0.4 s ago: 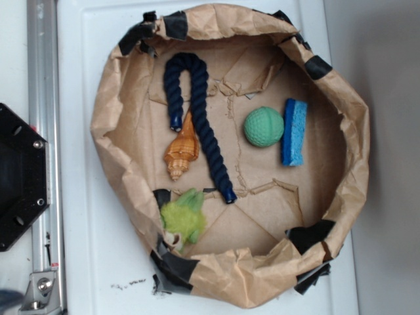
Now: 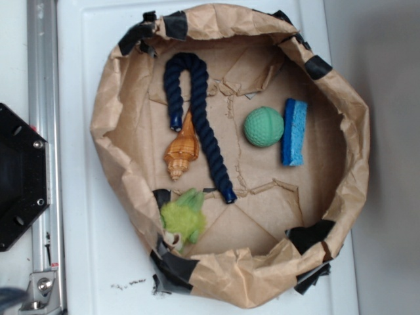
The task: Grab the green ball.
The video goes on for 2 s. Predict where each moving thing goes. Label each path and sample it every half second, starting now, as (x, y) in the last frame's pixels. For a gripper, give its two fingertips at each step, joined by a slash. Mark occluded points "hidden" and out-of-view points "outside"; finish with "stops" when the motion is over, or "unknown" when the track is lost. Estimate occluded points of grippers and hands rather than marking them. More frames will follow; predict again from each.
blue sponge: (294, 132) (294, 132) (297, 135) (299, 138) (300, 139)
black robot gripper: outside (149, 124)/(152, 176) (189, 122)/(204, 157) (229, 120)/(257, 137) (253, 118)/(289, 125)

